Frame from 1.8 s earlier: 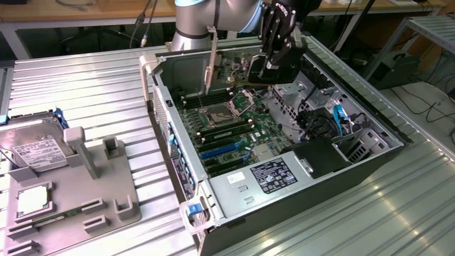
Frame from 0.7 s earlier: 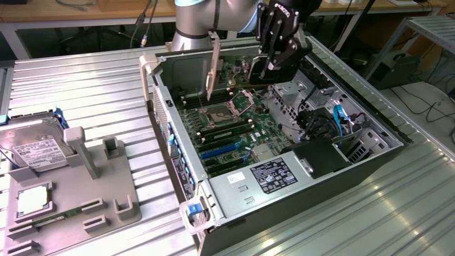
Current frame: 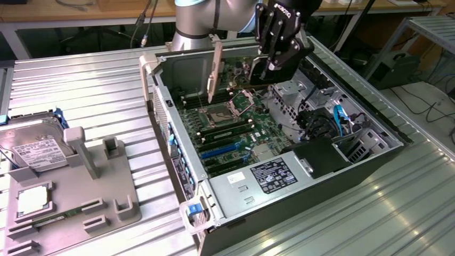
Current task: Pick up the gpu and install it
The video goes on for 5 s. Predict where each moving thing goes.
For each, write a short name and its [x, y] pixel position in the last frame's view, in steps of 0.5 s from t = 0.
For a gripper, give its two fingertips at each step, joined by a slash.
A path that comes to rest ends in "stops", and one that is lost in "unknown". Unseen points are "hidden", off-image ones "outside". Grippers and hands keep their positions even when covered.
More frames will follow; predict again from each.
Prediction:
graphics card: [256, 71] [256, 72] [256, 72] [256, 75] [255, 77] [254, 79] [254, 80] [253, 81] [253, 83] stops
gripper: [262, 71]/[266, 78] [262, 71]/[267, 78] [262, 71]/[267, 78] [261, 74]/[266, 80] [260, 75]/[265, 82] [260, 77]/[265, 83] [259, 78]/[264, 85] [259, 79]/[264, 86] [259, 80]/[264, 87] stops

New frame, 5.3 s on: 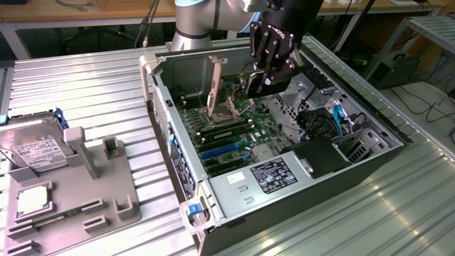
graphics card: [251, 87] [250, 89] [249, 92] [248, 95] [248, 97] [247, 100] [245, 102] [242, 105] [238, 108] [236, 110] [234, 112]
gripper: [258, 84]/[263, 91] [257, 87]/[262, 94] [256, 90]/[261, 97] [256, 91]/[261, 98] [255, 94]/[260, 101] [254, 97]/[258, 104] [252, 100]/[257, 106] [249, 102]/[254, 108] [245, 105]/[249, 111] [243, 107]/[247, 113] [238, 108]/[242, 114]

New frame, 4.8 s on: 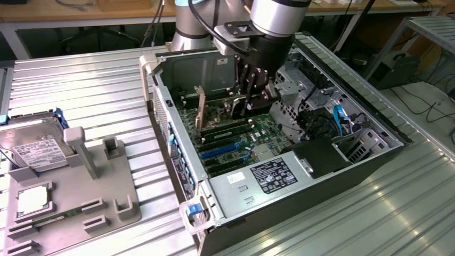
graphics card: [235, 111] [233, 113] [231, 115] [229, 117] [229, 119] [228, 120] [227, 122] [226, 123] [225, 125] stops
gripper: [241, 107]/[245, 114] [237, 109]/[241, 115] [236, 111]/[240, 118] [236, 113]/[240, 119] [235, 115]/[239, 121] [234, 116]/[238, 122] [233, 117]/[236, 124] [232, 119]/[236, 125] [232, 121]/[235, 127] stops

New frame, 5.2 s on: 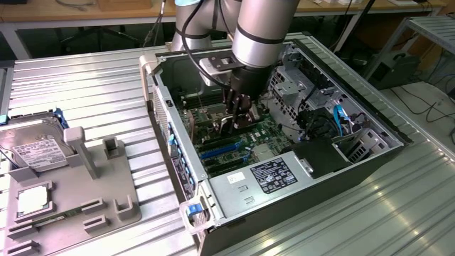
graphics card: [224, 129] [224, 130] [223, 132] [223, 134] [223, 135] [223, 136] [223, 136] [222, 137] [222, 138] stops
gripper: [230, 125]/[234, 131] [230, 127]/[234, 133] [229, 129]/[233, 135] [229, 131]/[233, 137] [228, 132]/[232, 138] [228, 132]/[232, 138] [228, 133]/[232, 139] [227, 133]/[231, 140] stops

